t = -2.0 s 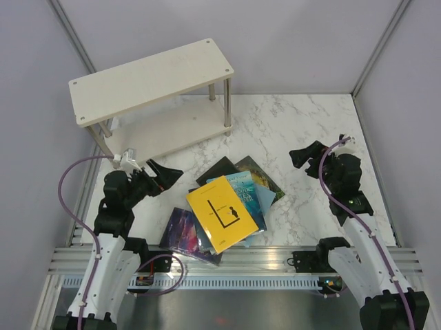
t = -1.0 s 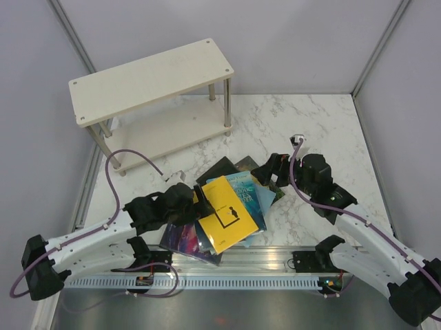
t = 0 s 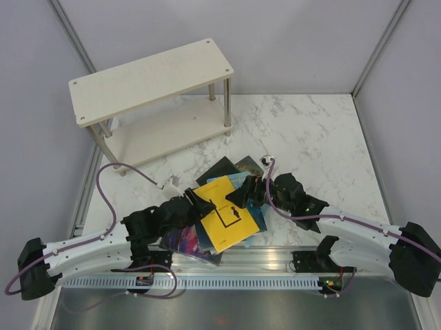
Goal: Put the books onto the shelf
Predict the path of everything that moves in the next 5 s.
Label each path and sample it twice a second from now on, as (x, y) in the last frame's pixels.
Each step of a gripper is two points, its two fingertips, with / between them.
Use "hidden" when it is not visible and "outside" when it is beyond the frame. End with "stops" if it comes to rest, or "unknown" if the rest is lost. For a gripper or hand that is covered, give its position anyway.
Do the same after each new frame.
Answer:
yellow book: (226, 214) (215, 190) (205, 167) (194, 106) (190, 42) (197, 52) (198, 59) stops
robot's left gripper: (205, 211)/(214, 205) (210, 201)/(211, 200) (192, 181)/(193, 181) (194, 106)/(197, 106) (175, 25)/(177, 24) (182, 44)/(183, 40) (159, 55)/(171, 40) (130, 66)/(147, 51) (180, 165)/(199, 161) (195, 203)/(211, 200) (212, 203)/(224, 199)
robot's right gripper: (226, 197)/(241, 193) (221, 200)/(235, 196) (230, 173)/(247, 168) (240, 182)/(257, 178) (244, 183)/(260, 179) (249, 184)/(265, 180) (247, 184)/(264, 181) (239, 187)/(259, 185) (239, 196)/(260, 196) (240, 200)/(260, 201) (235, 199)/(255, 200)

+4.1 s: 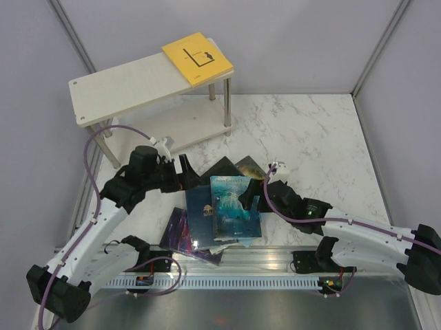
teal ocean-cover book: (236, 208) (237, 208) (237, 208) (233, 205) (222, 197) (211, 188) (175, 134) (146, 102) (124, 89) (113, 84) (112, 87)
robot's left gripper: (184, 184)/(202, 181) (200, 203)/(214, 199) (216, 202)/(226, 198) (228, 209)/(231, 207) (229, 210)/(232, 209) (205, 187)/(210, 187) (167, 130)/(174, 129) (115, 83)/(120, 80) (103, 76)/(107, 71) (96, 78)/(99, 73) (84, 83)/(93, 68)
robot's right gripper: (240, 198)/(260, 198) (238, 200)/(258, 201) (235, 199)/(254, 200) (234, 197)/(253, 199) (238, 199)/(257, 201) (259, 181)/(280, 186) (262, 184)/(282, 190) (259, 187)/(278, 192) (254, 190)/(274, 194) (251, 190)/(271, 194) (247, 192)/(268, 195)

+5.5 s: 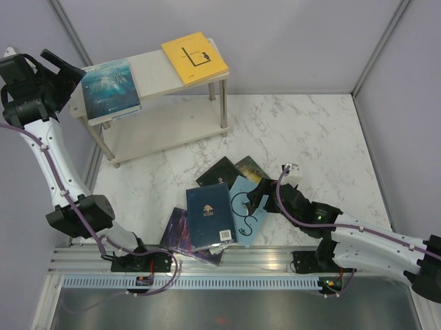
dark blue Wuthering Heights book: (211, 217) (211, 217) (211, 217) (211, 217) (211, 217) (211, 217) (208, 217) (205, 218) (202, 219) (209, 200) (221, 173)
robot's left gripper: (69, 94)/(83, 72) (71, 95)/(82, 84) (138, 123)/(141, 121) (121, 112)/(124, 109) (121, 119)/(136, 109) (172, 195)/(187, 186) (185, 210)/(197, 201) (189, 208)/(199, 199) (188, 208)/(199, 199) (185, 179)/(197, 172) (194, 166)/(203, 165)
robot's right gripper: (248, 194)/(268, 197) (248, 196)/(268, 198) (245, 199)/(264, 201) (248, 198)/(268, 200) (247, 199)/(267, 201) (227, 203)/(245, 202) (215, 206)/(228, 206) (212, 214)/(218, 214) (211, 217)/(213, 217) (219, 185)/(222, 185) (243, 158)/(246, 159)

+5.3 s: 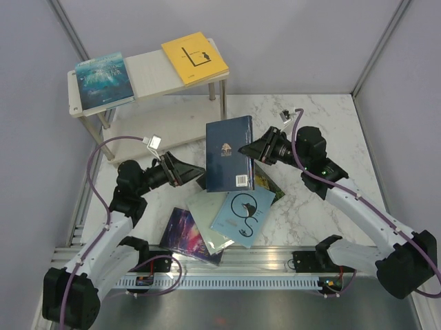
dark blue Wuthering Heights book: (229, 154) (224, 152) (222, 150) (224, 145) (228, 137) (231, 153) (235, 170) (240, 171) (240, 172) (249, 186) (251, 190)
robot's left gripper: (199, 170)/(204, 169) (202, 169)/(202, 170) (209, 173)/(208, 174) (213, 170)/(213, 169) (204, 140)/(206, 140) (209, 144)/(211, 144) (213, 153)/(214, 152) (221, 163)/(221, 162) (216, 156)/(220, 155) (219, 177)/(225, 179) (198, 131)/(224, 144)
robot's right gripper: (240, 149)/(242, 150) (237, 147)/(238, 149) (235, 144)/(234, 145) (237, 142)/(236, 144) (250, 138)/(251, 142) (261, 132)/(264, 138) (264, 146)/(274, 152) (256, 157)/(256, 159) (257, 156)/(257, 156) (258, 165)/(258, 166) (259, 169)/(261, 171)

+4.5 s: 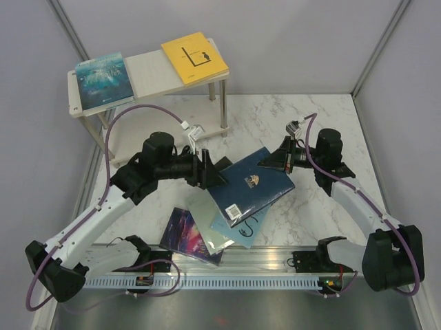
dark blue Wuthering Heights book: (250, 187) (251, 190) (250, 177) (246, 171) (247, 163) (251, 164) (249, 159) (246, 157) (244, 166) (243, 170) (226, 159)
robot's left gripper: (217, 176)/(228, 180) (204, 136)/(229, 150) (249, 200)/(261, 226) (245, 186)/(257, 203) (233, 175)/(248, 187) (204, 167)/(230, 180) (222, 180)/(243, 195) (229, 179)/(248, 195) (241, 172)/(251, 181) (244, 175)/(247, 179) (221, 156)/(225, 160)
robot's right gripper: (258, 165)/(258, 167) (259, 169)/(261, 171) (259, 160)/(261, 162) (262, 158)/(264, 161) (262, 169)/(265, 172) (266, 168)/(269, 171) (265, 156)/(268, 159) (263, 157)/(266, 160) (261, 173)/(263, 175) (257, 155)/(270, 165) (282, 145)/(299, 142)

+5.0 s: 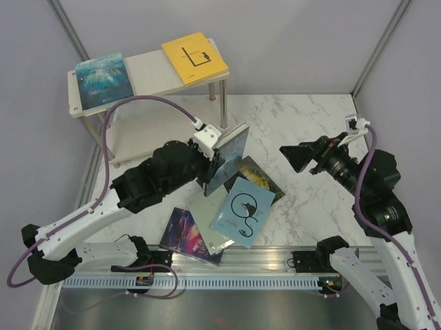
dark blue Wuthering Heights book: (226, 159) (231, 157) (232, 151) (226, 136) (221, 120) (210, 73) (198, 39) (194, 45) (196, 48) (198, 50) (197, 52)
robot's left gripper: (221, 156)/(225, 160) (218, 147)/(220, 148) (222, 145)/(222, 145) (224, 139)/(224, 140) (215, 111)/(218, 112) (183, 111)/(195, 112) (175, 144)/(189, 146) (177, 158)/(191, 158) stops
robot's right gripper: (282, 145)/(299, 142) (266, 152)/(275, 141) (266, 163)/(262, 153) (253, 164)/(252, 163) (243, 138)/(244, 136) (232, 72)/(233, 73) (217, 38)/(218, 40) (212, 45)/(213, 48) (213, 38)/(218, 51) (220, 49)/(227, 61) (224, 49)/(225, 53)

